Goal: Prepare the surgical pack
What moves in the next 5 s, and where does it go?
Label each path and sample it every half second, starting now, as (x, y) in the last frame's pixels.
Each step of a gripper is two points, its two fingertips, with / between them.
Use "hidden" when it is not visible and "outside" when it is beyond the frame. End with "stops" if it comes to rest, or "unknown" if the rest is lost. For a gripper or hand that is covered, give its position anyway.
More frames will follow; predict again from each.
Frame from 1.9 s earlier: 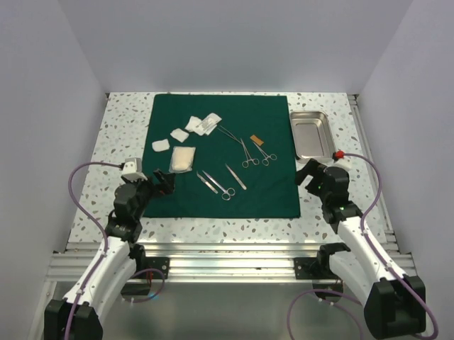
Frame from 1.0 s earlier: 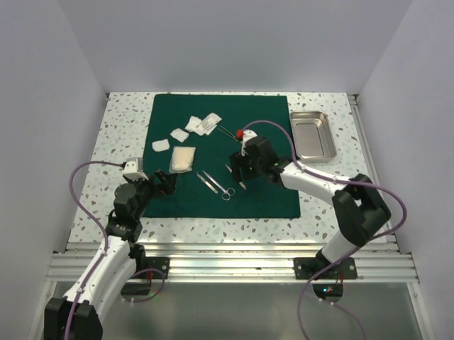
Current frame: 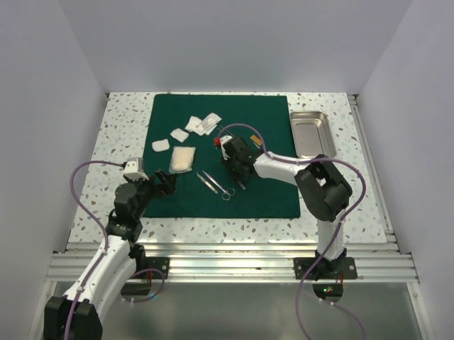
flat steel tweezers: (236, 177) (241, 163) (288, 131) (296, 136) (299, 140) stops
robot's right gripper: (232, 177)/(235, 175) (239, 164)/(240, 163) (294, 126)/(295, 126) (299, 136)/(301, 136) (298, 141)/(300, 141) (299, 136)/(305, 136) (259, 128)/(267, 126) (240, 153)/(248, 151) (209, 186)/(216, 180) (200, 186)/(207, 180) (202, 186)/(206, 182)

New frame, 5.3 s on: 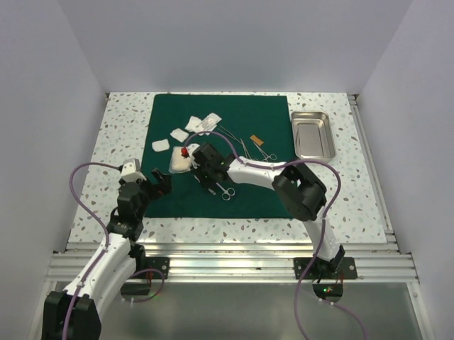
steel scalpel handle: (205, 184) (222, 154) (256, 148) (290, 141) (304, 140) stops
robot's left gripper: (148, 181)/(169, 175) (149, 181)/(170, 175) (151, 181)/(171, 176) (152, 181)/(172, 176) (152, 181)/(173, 176) (153, 181)/(173, 176) (153, 180)/(173, 176) (152, 180)/(173, 176) (152, 180)/(173, 175) (156, 180)/(176, 176) (162, 180)/(181, 176)
robot's right gripper: (203, 184)/(204, 183) (221, 153)/(222, 152) (303, 122)/(304, 123) (305, 132)/(306, 133) (304, 139)/(305, 140) (304, 140)/(307, 141) (299, 118)/(308, 119) (239, 155)/(254, 150) (218, 176)/(230, 169) (220, 192)/(231, 183) (222, 193)/(232, 186)

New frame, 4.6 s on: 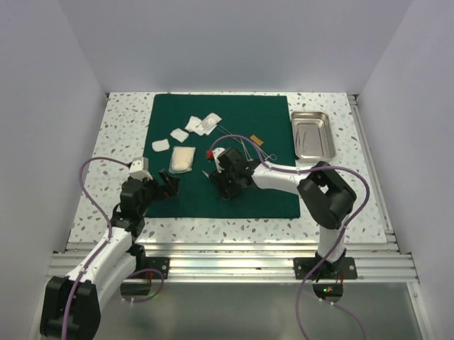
robot's left gripper: (158, 182)/(178, 178) (166, 176)/(185, 172) (185, 180)/(203, 173) (201, 178)/(220, 171) (209, 177)/(225, 173) (212, 178)/(221, 176) (218, 175)/(218, 175) (219, 176)/(220, 176) (218, 178)/(228, 175) (215, 179)/(233, 177) (217, 180)/(233, 180)
robot's right gripper: (221, 193)/(232, 185) (223, 193)/(231, 187) (227, 194)/(228, 193) (227, 194)/(228, 194) (227, 195)/(228, 195) (232, 188)/(238, 185) (234, 195)/(246, 189) (227, 200)/(242, 197) (221, 198)/(236, 196) (240, 193)/(256, 193) (247, 185)/(263, 186)

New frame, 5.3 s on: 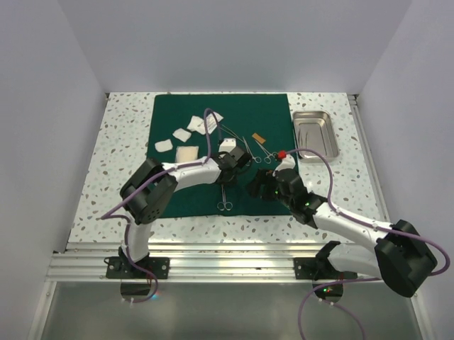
robot's left gripper: (221, 181)/(228, 181) (223, 180)/(226, 180) (222, 180)/(236, 180) (211, 188)/(228, 189) (213, 189)/(223, 190) (218, 188)/(220, 189) (220, 187)/(222, 187) (222, 186)/(223, 186) (219, 187)/(220, 186) (202, 189)/(215, 187) (188, 181)/(207, 178)
robot's right gripper: (246, 186)/(263, 187) (234, 198)/(248, 197) (228, 197)/(240, 196) (235, 192)/(247, 191) (235, 193)/(247, 192) (228, 207)/(239, 206) (220, 207)/(231, 208) (219, 204)/(224, 206) (224, 204)/(224, 204) (220, 199)/(221, 199) (228, 191)/(228, 191)

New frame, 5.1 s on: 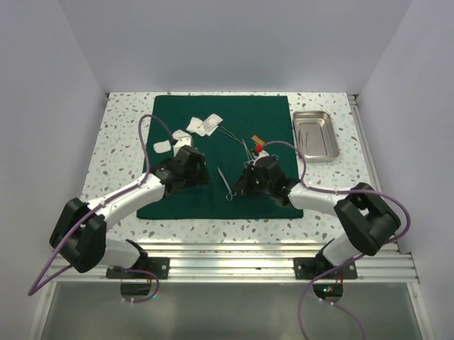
steel surgical scissors: (227, 185) (264, 155) (303, 134) (309, 135) (308, 142) (307, 142) (305, 142) (305, 142) hidden hidden hidden
robot's left gripper: (184, 179)/(205, 176) (180, 176)/(201, 172) (179, 176)/(201, 175) (181, 177)/(202, 176) (183, 177)/(204, 177) (183, 177)/(204, 177) (181, 173)/(203, 172) (179, 167)/(203, 166) (173, 164)/(197, 161) (170, 169)/(193, 165) (170, 167)/(193, 164)
robot's right gripper: (233, 188)/(233, 188) (264, 158)/(265, 158) (312, 139)/(312, 139) (314, 136)/(314, 136) (314, 143)/(315, 143) (314, 143)/(319, 148) (306, 133)/(315, 138) (262, 136)/(272, 136) (238, 129)/(249, 125) (230, 140)/(239, 134) (231, 140)/(234, 137)

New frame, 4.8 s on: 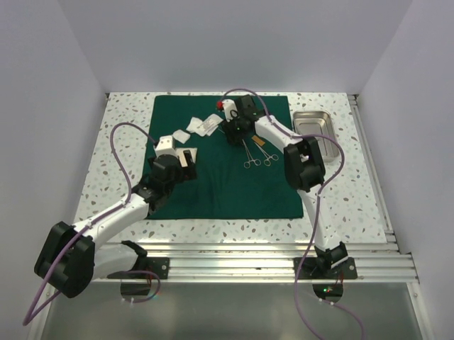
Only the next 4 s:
long thin steel forceps: (231, 135) (236, 133) (266, 117) (300, 132) (311, 141) (311, 142) (311, 142) hidden hidden
robot's right gripper: (229, 141)/(235, 137) (232, 138)/(232, 138) (262, 122)/(262, 122) (305, 130)/(305, 130) (307, 143)/(309, 143) (290, 132)/(298, 132) (261, 146)/(273, 143) (252, 146)/(260, 143) (253, 144)/(257, 142)

